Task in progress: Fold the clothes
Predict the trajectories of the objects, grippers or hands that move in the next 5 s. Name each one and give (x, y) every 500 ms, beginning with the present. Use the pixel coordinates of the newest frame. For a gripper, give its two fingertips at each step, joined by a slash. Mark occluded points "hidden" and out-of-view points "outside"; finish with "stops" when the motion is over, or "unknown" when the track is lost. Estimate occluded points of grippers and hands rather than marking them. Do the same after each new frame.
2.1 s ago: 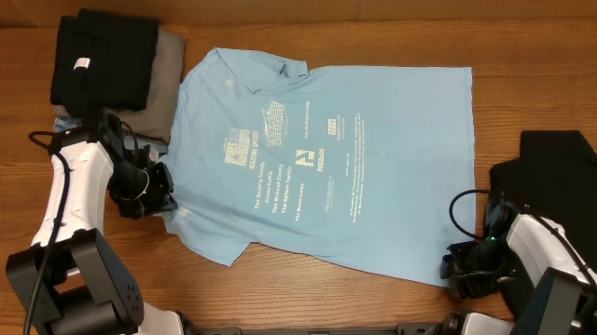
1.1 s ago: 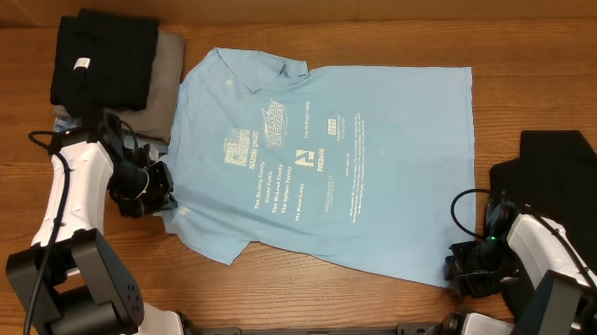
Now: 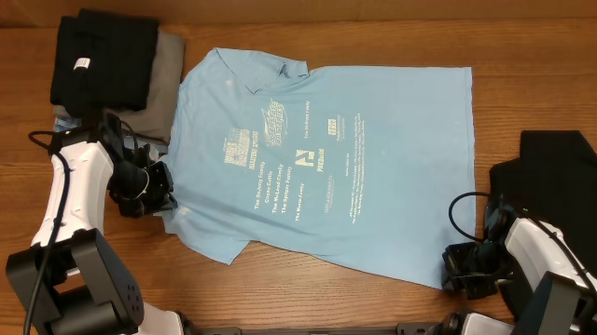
light blue t-shirt: (322, 162) (322, 162) (322, 162) (322, 161) (322, 156) (322, 150) (322, 141) (322, 135) stops
robot's left gripper: (175, 206)/(177, 205) (175, 206)/(177, 205) (175, 206)/(177, 205) (175, 206)/(177, 205) (175, 206)/(177, 205) (177, 200)/(177, 200) (174, 175)/(174, 175) (168, 165)/(168, 165) (162, 154)/(165, 153) (164, 151)/(175, 147) (180, 181)/(200, 176)
robot's right gripper: (444, 287)/(445, 289) (438, 280)/(444, 297) (437, 281)/(438, 283) (443, 278)/(443, 278) (460, 252)/(460, 252) (453, 220)/(453, 221) (446, 189)/(446, 190) (450, 171)/(450, 171) (454, 160)/(454, 160) (451, 140)/(460, 158) (456, 154)/(465, 176)

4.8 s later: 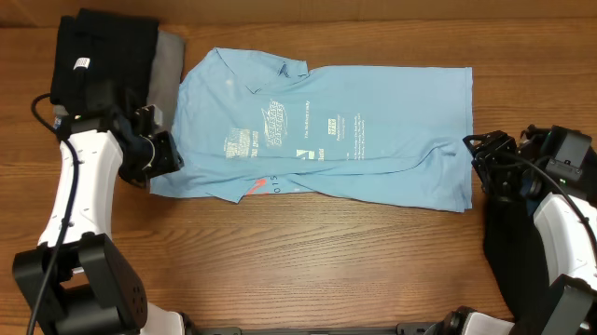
robot's left gripper: (167, 170)/(183, 164) (194, 186)/(216, 183) (216, 195)/(236, 193) (225, 199)/(228, 198) (226, 176)/(226, 176) (233, 129)/(235, 129) (217, 154)/(236, 152) (207, 162)/(218, 163) (201, 144)/(209, 144) (204, 130)/(218, 131) (228, 129)/(241, 130)
robot's right gripper: (463, 140)/(472, 161) (449, 168)/(460, 189) (449, 168)/(460, 189) (449, 168)/(460, 189) (450, 166)/(461, 187) (450, 165)/(461, 186) stops

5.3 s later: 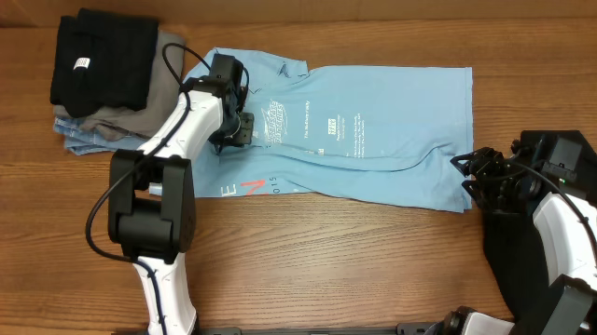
robot's left gripper: (232, 140)/(240, 140) (245, 114)/(245, 114) (232, 148)/(239, 148) (207, 162)/(223, 165) (206, 156)/(206, 156) (185, 122)/(208, 127) (180, 150)/(200, 153) (164, 180)/(184, 175) (176, 191)/(193, 187) (167, 196)/(171, 195) (147, 205)/(150, 204)
robot's right gripper: (451, 161)/(463, 182) (451, 161)/(463, 182) (450, 163)/(462, 185) (451, 163)/(462, 185) (451, 163)/(462, 185) (451, 163)/(462, 185) (460, 179)/(475, 202) (458, 173)/(473, 190) (452, 173)/(468, 188) (448, 161)/(463, 175) (424, 151)/(441, 164)

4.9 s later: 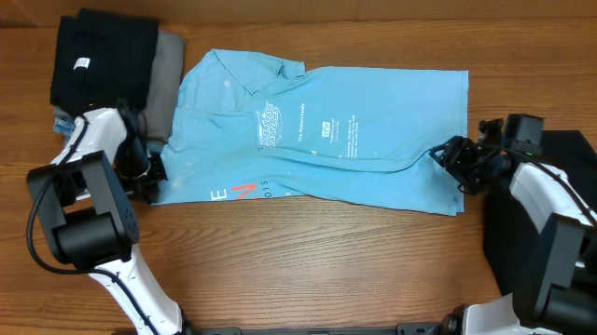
robot's right gripper: (429, 153)/(446, 167) (433, 164)/(449, 178) (440, 176)/(457, 187) (434, 178)/(449, 186) (447, 181)/(449, 182) (461, 191)/(462, 191) (459, 191)/(478, 204) (447, 204)/(463, 217) (456, 210)/(457, 210) (450, 218)/(460, 226) (447, 218)/(457, 226)

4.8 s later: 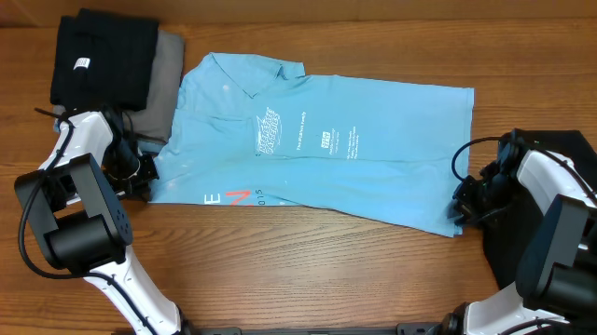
robot's left gripper: (149, 200)/(149, 200) (149, 200)/(150, 200) (149, 200)/(149, 200) (147, 201)/(147, 201) (144, 202)/(144, 202) (143, 202)/(143, 202) (138, 205)/(138, 205) (128, 210)/(142, 205) (112, 169)/(127, 163) (163, 157)/(180, 153) (174, 192)/(190, 188)
robot's right gripper: (449, 218)/(455, 223) (447, 223)/(449, 225) (464, 206)/(464, 206) (466, 198)/(473, 203) (453, 214)/(468, 226) (446, 222)/(446, 222) (462, 201)/(462, 201) (456, 201)/(472, 214) (456, 172)/(474, 188) (448, 175)/(468, 196) (436, 217)/(449, 235)

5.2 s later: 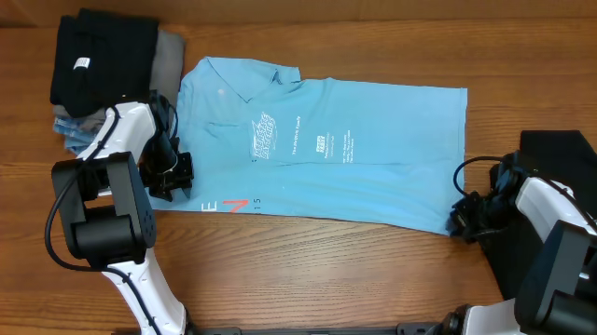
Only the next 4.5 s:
light blue t-shirt: (309, 147) (313, 149) (318, 151) (323, 153) stops
robot's left gripper: (173, 201)/(189, 197) (172, 193)/(187, 190) (167, 153)/(187, 150) (174, 137)/(191, 136) (180, 137)/(192, 136) (177, 126)/(190, 125) (179, 134)/(191, 133) (193, 128)/(193, 128) (194, 110)/(194, 110) (202, 103)/(203, 103)
robot's right gripper: (450, 231)/(452, 235) (465, 208)/(483, 230) (461, 171)/(481, 194) stops

